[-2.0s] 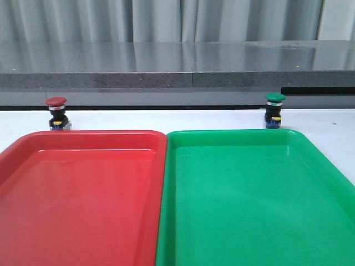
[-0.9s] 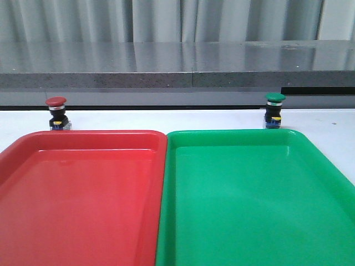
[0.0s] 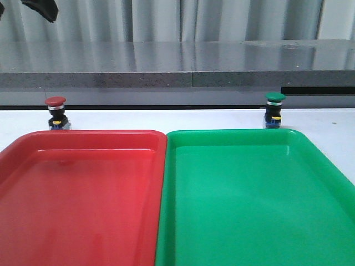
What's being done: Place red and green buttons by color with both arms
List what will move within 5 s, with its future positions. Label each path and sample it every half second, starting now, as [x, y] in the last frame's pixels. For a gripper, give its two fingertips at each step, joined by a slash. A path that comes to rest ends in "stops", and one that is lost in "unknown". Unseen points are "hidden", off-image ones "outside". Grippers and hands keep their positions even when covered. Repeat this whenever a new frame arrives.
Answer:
red push button: [58, 115] [58, 115] [58, 115] [58, 115] [60, 114] [56, 94] [67, 104] [71, 130] [69, 146] [68, 149] [69, 149]
robot's left gripper: [7, 12]/[46, 12] [39, 60]/[75, 61] [41, 96]/[76, 97] [48, 110]/[81, 109] [58, 109]/[74, 109] [55, 96]/[70, 96] [62, 80]/[78, 76] [74, 123]/[91, 119] [65, 142]/[83, 138] [60, 142]/[87, 135] [55, 125]/[87, 115]

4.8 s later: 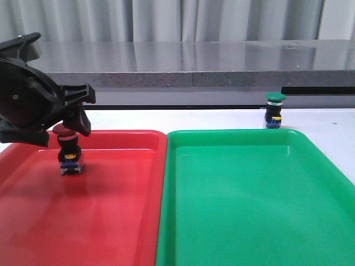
robot's left gripper: [58, 140]/[89, 130] [43, 91]/[77, 81] outside outside stops

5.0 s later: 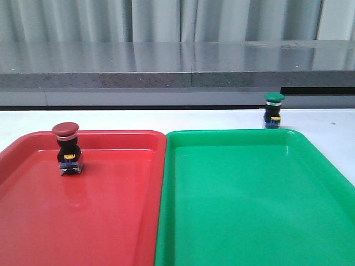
green push button: [273, 111] [273, 111] [273, 111] [273, 111] [273, 111] [273, 111] [272, 99] [282, 65] [277, 104] [257, 138] [247, 150]
robot's right gripper: outside outside [305, 40]/[337, 38] [281, 87]/[316, 84] [252, 93]/[283, 89] [250, 102]/[275, 99] [255, 97]/[271, 95] [270, 45]/[290, 45] [263, 88]/[283, 91] [242, 116]/[259, 118] [234, 135]/[250, 137]

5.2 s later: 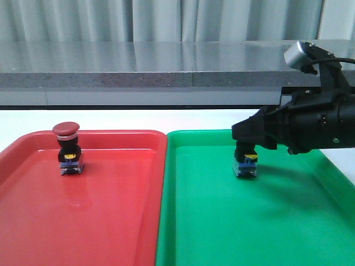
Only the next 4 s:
robot's right gripper: [233, 135]/[249, 137] [228, 136]/[251, 139] [234, 99]/[259, 101] [304, 31]/[329, 30] outside stops

